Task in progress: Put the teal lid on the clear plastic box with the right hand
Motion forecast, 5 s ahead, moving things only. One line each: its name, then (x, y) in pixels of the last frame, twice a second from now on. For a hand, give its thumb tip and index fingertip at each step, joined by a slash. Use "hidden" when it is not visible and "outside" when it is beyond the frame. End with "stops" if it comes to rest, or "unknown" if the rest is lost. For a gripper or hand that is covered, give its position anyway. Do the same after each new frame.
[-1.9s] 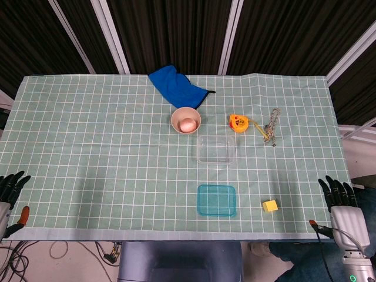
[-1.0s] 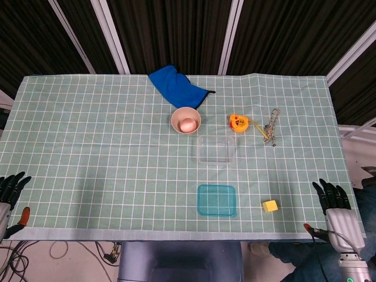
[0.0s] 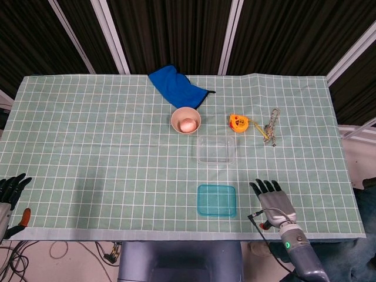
right robot hand: (261, 225)/(250, 183) (234, 223)/(227, 182) (223, 220)/(218, 180) (221, 220)/(216, 180) (219, 221)/(214, 181) (218, 221)/(213, 181) (216, 220)/(211, 181) stops

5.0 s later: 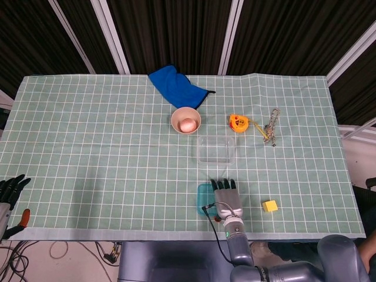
teal plastic lid: (217, 200) (217, 200) (216, 199) (215, 199) (213, 199) (215, 195) (227, 180) (231, 160) (227, 148) (220, 147) (214, 149)
left robot hand: (27, 209)/(31, 178) (27, 209)/(31, 178) (27, 209)/(30, 178) (27, 209)/(29, 179) (26, 209)/(29, 179) (26, 209)/(29, 179) (27, 210)/(30, 179) (28, 208)/(31, 177) (27, 207)/(30, 176) (26, 205)/(29, 175) (27, 202)/(30, 171)
right robot hand: (216, 219)/(211, 179) (215, 218)/(211, 179) (215, 218)/(211, 179) (214, 218)/(210, 179) (213, 218)/(209, 178) (215, 215)/(210, 174) (226, 201)/(222, 157) (229, 180)/(228, 137) (227, 167)/(225, 126) (219, 164)/(216, 126) (212, 166)/(210, 128)

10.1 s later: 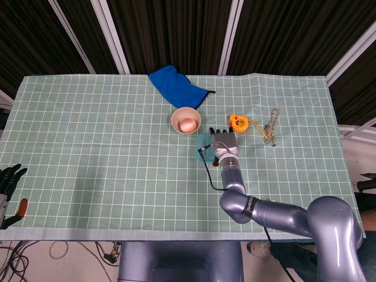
right robot hand: (214, 164)/(211, 128) (214, 164)/(211, 127) (216, 164)/(213, 127) (216, 163)/(214, 126) (216, 163)/(214, 126) (217, 164)/(214, 127) (218, 164)/(214, 127) (216, 157)/(213, 121) (210, 145)/(210, 128) (210, 136)/(209, 130) (212, 138)/(211, 134)

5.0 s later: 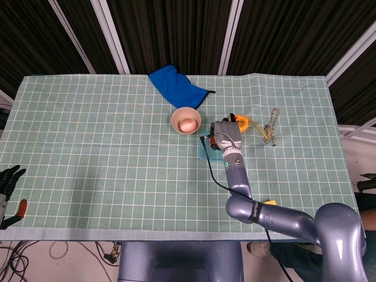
right robot hand: (212, 138)/(211, 134) (210, 137)/(210, 133) (203, 137)/(203, 133) (200, 136)/(200, 132) (203, 136)/(203, 133) (205, 137)/(204, 134) (207, 135)/(206, 132) (215, 132)/(215, 128) (228, 136)/(227, 133) stops

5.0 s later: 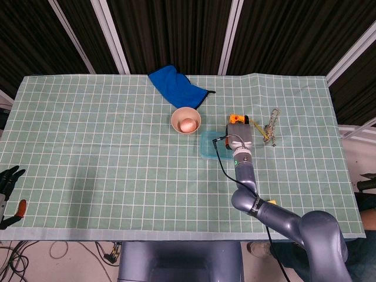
right robot hand: (227, 139)/(226, 135) (227, 142)/(227, 138) (230, 151)/(229, 146) (231, 161)/(230, 156) (227, 160)/(226, 155) stops

